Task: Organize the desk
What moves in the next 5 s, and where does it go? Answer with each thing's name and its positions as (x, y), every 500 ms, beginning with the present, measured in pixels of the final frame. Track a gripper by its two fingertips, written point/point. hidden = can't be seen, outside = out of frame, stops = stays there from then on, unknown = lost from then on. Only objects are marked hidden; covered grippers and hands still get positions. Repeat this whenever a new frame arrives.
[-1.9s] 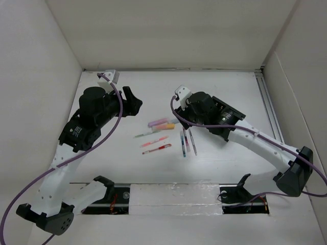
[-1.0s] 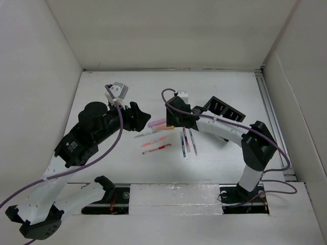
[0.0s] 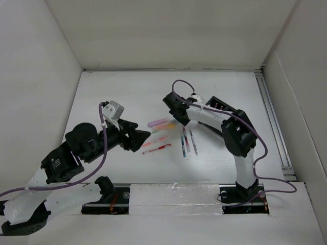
blue highlighter: (177, 120) (177, 120) (177, 120) (178, 117) (177, 103) hidden hidden hidden (215, 110) hidden hidden
robot's left gripper: (141, 125)/(151, 131) (139, 123)/(150, 129) (136, 122)/(146, 127) (136, 122)/(146, 127) (134, 122)/(145, 126) (137, 118)/(148, 123) (150, 113)/(161, 115) (148, 109)/(159, 109) (144, 107)/(156, 107) (129, 91)/(148, 89) (146, 64)/(171, 63)
robot's right gripper: (177, 112)/(185, 119) (181, 110)/(187, 116) (182, 114)/(188, 118) (183, 114)/(185, 115) (183, 89)/(185, 90) (218, 76)/(221, 77) (228, 86)/(231, 86) (220, 89)/(222, 88) (217, 88)/(221, 88) (170, 110)/(174, 101) (159, 119)/(161, 105)

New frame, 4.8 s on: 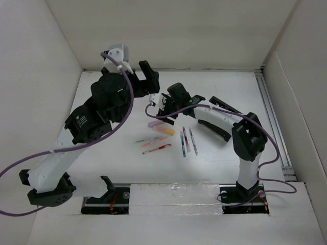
purple highlighter: (158, 122) (158, 122) (159, 121) (159, 120) (162, 117) (186, 98) (215, 81) (214, 104) (216, 109) stops
robot's left gripper: (134, 75)/(157, 72) (158, 76)/(182, 77) (155, 91)/(176, 92) (157, 94)/(177, 95) (154, 93)/(175, 93) (152, 88)/(173, 88) (159, 95)/(179, 96) (161, 103)/(180, 104) (156, 98)/(175, 98) (157, 87)/(178, 86) (148, 77)/(164, 73)
robot's right gripper: (163, 121)/(166, 107) (160, 123)/(161, 110) (158, 124)/(159, 112) (154, 123)/(155, 113) (149, 117)/(150, 114) (170, 86)/(172, 83) (207, 83)/(210, 81) (210, 95)/(214, 92) (203, 87)/(203, 87) (163, 135)/(166, 124) (156, 131)/(159, 121)

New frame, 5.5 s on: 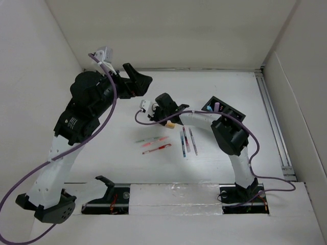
orange highlighter: (165, 123) (169, 119) (167, 120) (167, 120) (169, 120) (170, 116) (183, 103) (210, 87) (214, 104) hidden hidden
robot's left gripper: (133, 79)/(151, 77) (133, 91)/(151, 89) (133, 91)/(151, 89) (132, 92)/(150, 90) (132, 92)/(150, 90) (131, 92)/(149, 91) (131, 92)/(149, 91) (133, 90)/(151, 89) (134, 92)/(151, 91) (134, 91)/(151, 91) (145, 93)/(147, 93)
robot's right gripper: (156, 120)/(156, 119) (183, 74)/(183, 73) (170, 118)/(175, 108) (164, 117)/(169, 109) (165, 118)/(171, 110) (164, 116)/(166, 114) (165, 96)/(168, 93) (203, 89)/(206, 86) (210, 96)/(214, 94) (219, 92)/(219, 92) (201, 130)/(207, 125)

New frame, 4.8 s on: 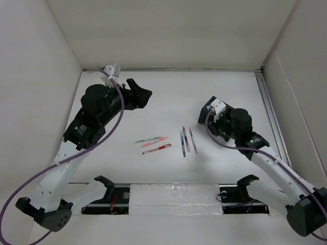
dark pink pen: (186, 139) (186, 139) (186, 139) (186, 139) (186, 139) (186, 139) (186, 139) (187, 139) (188, 139) (193, 130) (225, 93)
grey-purple pen: (193, 141) (193, 141) (195, 139) (202, 128) (228, 97) (227, 107) (228, 110) stops
robot's left gripper: (139, 91)/(150, 91) (143, 94)/(152, 94) (143, 95)/(153, 96) (143, 95)/(154, 96) (144, 96)/(155, 96) (145, 95)/(155, 95) (145, 95)/(155, 95) (144, 95)/(155, 95) (141, 96)/(151, 96) (140, 97)/(151, 97) (144, 97)/(154, 97)
robot's right gripper: (204, 122)/(207, 119) (194, 136)/(200, 131) (190, 134)/(194, 131) (191, 121)/(191, 121) (228, 93)/(228, 93) (224, 103)/(231, 100) (211, 110)/(211, 110) (184, 133)/(187, 129) (183, 135)/(185, 133) (183, 129)/(183, 129) (227, 83)/(227, 83)

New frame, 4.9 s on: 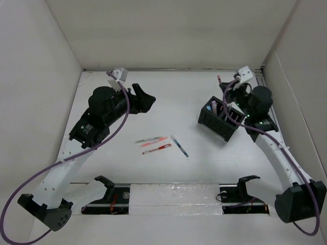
teal pen: (179, 146) (179, 146) (179, 146) (179, 146) (179, 146) (194, 123) (211, 108) (225, 109) (230, 114) hidden (230, 114)
dark pink pen: (224, 91) (230, 108) (236, 118) (237, 118) (237, 118) hidden hidden hidden hidden hidden (237, 118)
robot's left gripper: (143, 97)/(154, 97) (146, 96)/(156, 96) (145, 96)/(155, 96) (142, 95)/(153, 94) (140, 96)/(150, 96) (138, 97)/(149, 96) (141, 98)/(152, 98) (143, 97)/(154, 97) (143, 97)/(155, 96) (139, 92)/(151, 92) (124, 77)/(135, 75)
robot's right gripper: (220, 83)/(220, 83) (227, 100)/(228, 100) (229, 100)/(233, 98) (183, 128)/(187, 122) (174, 141)/(177, 135) (175, 136)/(175, 136) (218, 84)/(218, 84) (223, 96)/(223, 96) (227, 103)/(235, 99) (193, 107)/(193, 107) (151, 145)/(150, 137)

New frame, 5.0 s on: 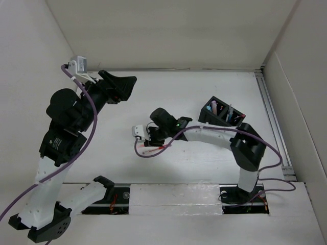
red pen: (157, 149) (157, 149) (156, 149) (156, 147) (202, 97) (232, 109) (230, 117) hidden (231, 118) stops
robot's left gripper: (123, 77)/(135, 76) (116, 83)/(129, 81) (113, 85)/(126, 83) (113, 85)/(126, 83) (125, 84)/(138, 83) (135, 89)/(147, 88) (136, 89)/(148, 88) (134, 87)/(146, 86) (110, 77)/(123, 75) (108, 80)/(122, 78) (107, 80)/(120, 78)
robot's right gripper: (149, 145)/(148, 138) (148, 155)/(146, 149) (145, 153)/(144, 151) (144, 149)/(144, 149) (195, 87)/(195, 87) (229, 96)/(229, 96) (229, 99)/(238, 95) (176, 106)/(176, 106) (143, 135)/(143, 127) (139, 142)/(138, 134) (138, 140)/(138, 138)

